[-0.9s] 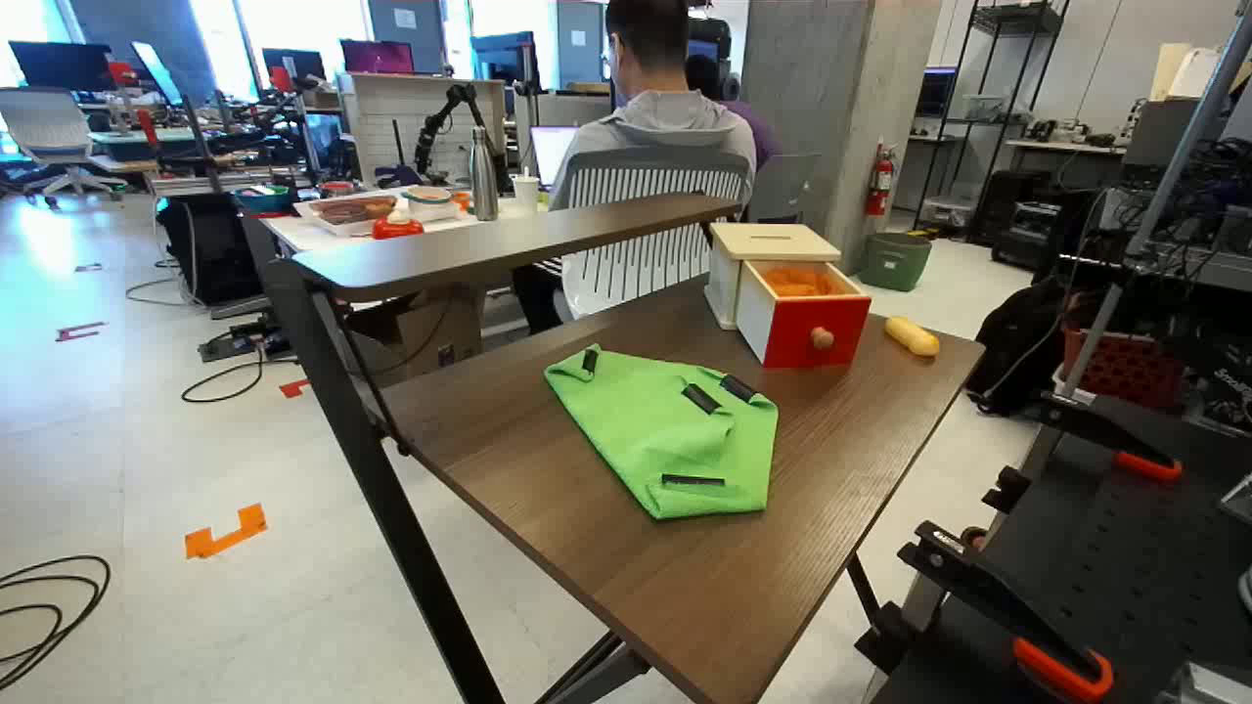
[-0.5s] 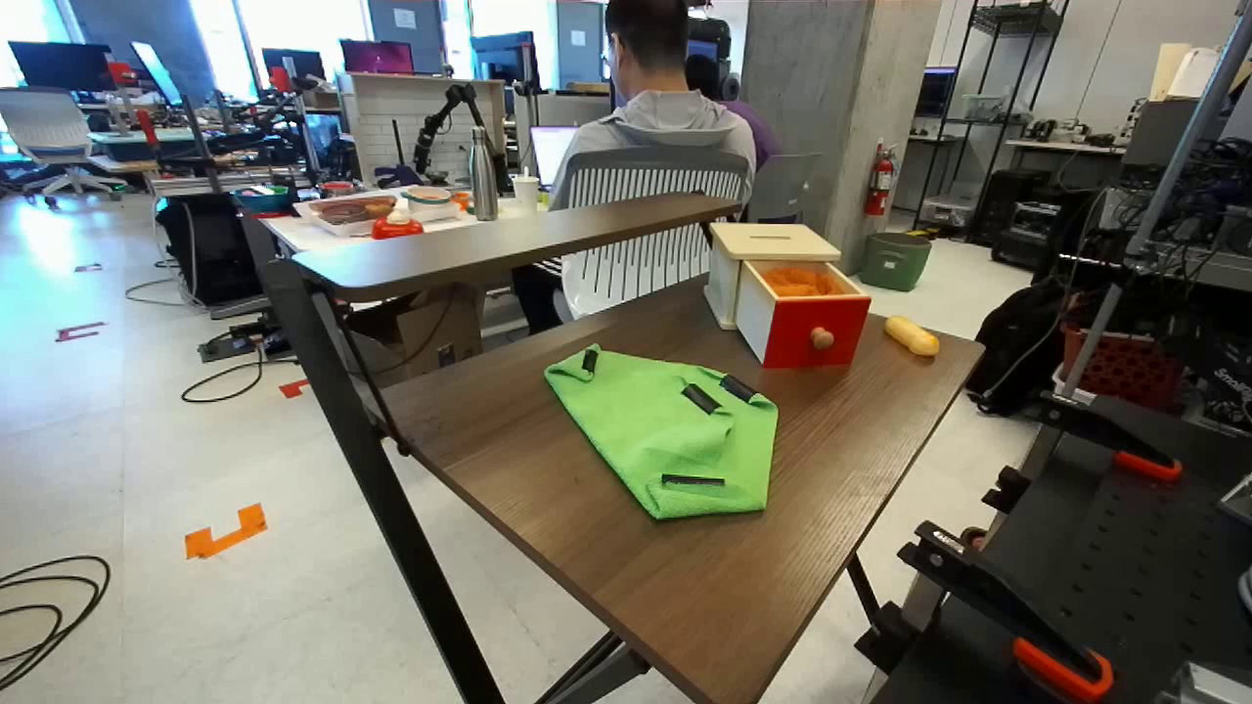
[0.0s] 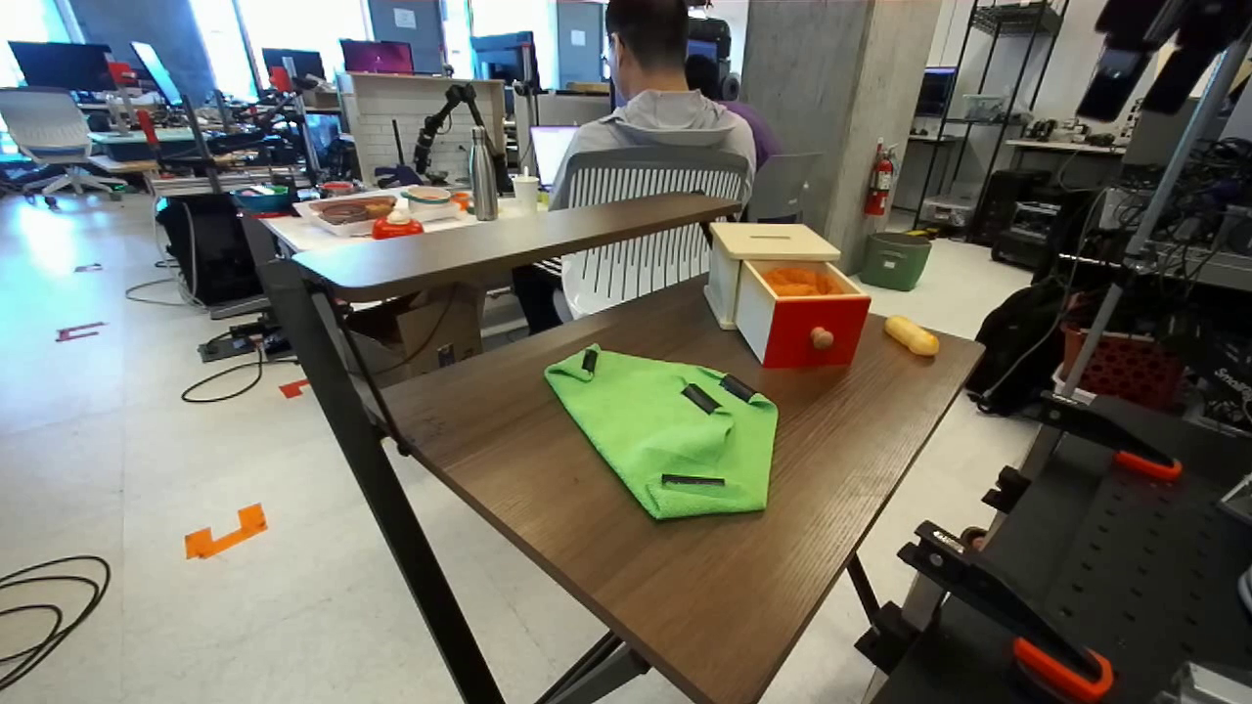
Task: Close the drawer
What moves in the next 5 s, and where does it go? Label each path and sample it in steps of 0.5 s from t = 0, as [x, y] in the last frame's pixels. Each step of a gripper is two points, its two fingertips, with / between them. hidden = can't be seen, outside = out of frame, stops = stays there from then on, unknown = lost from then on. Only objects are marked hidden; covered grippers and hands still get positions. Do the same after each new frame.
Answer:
red wooden drawer: [800, 313] [800, 313] [800, 313] [800, 313] [800, 313] [797, 311] [788, 303] [781, 294] [776, 289] [771, 282] [769, 280]
gripper: [1158, 111]/[1100, 119] [1002, 248]/[934, 245] [917, 309]/[841, 298] [902, 344]/[827, 340] [881, 335]/[808, 332] [859, 324]/[789, 320] [846, 312]/[777, 306] [843, 293]/[776, 285] [840, 298]/[773, 290] [835, 299]/[770, 291] [829, 297]/[765, 290]

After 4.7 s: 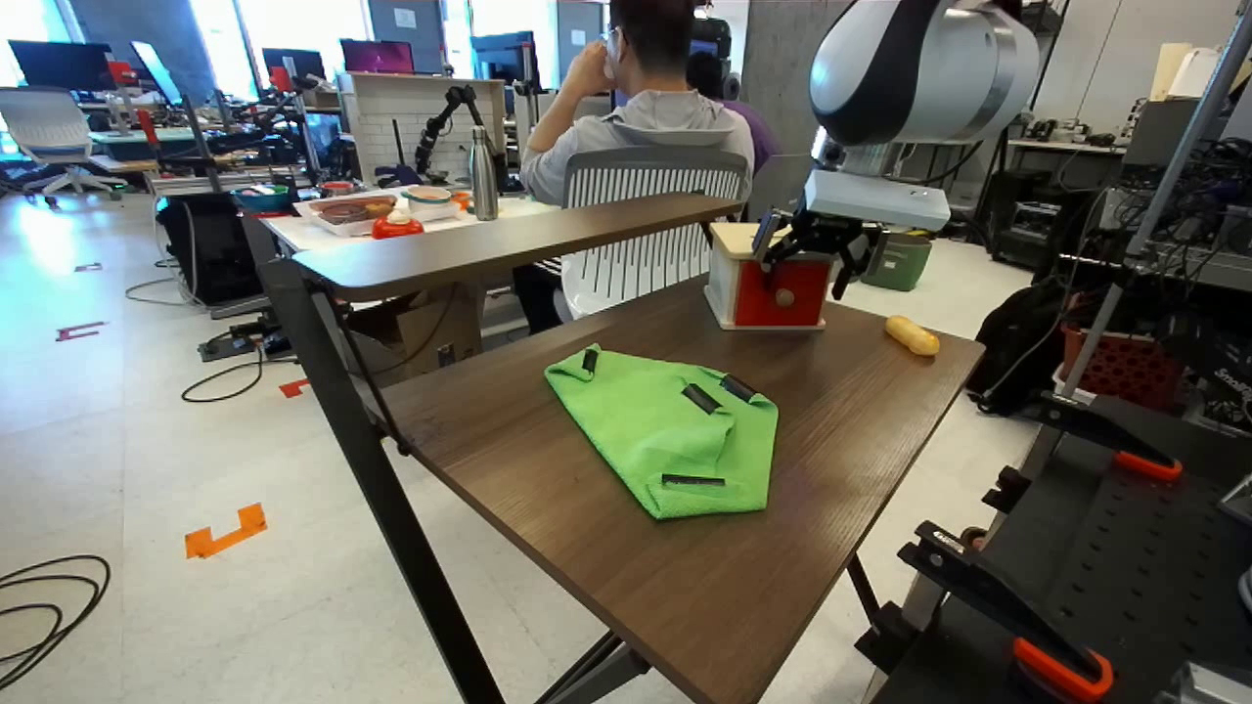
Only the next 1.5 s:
gripper: [833, 297]/[769, 290] [827, 299]/[764, 293] [832, 313]/[767, 309] [845, 331]/[779, 333]

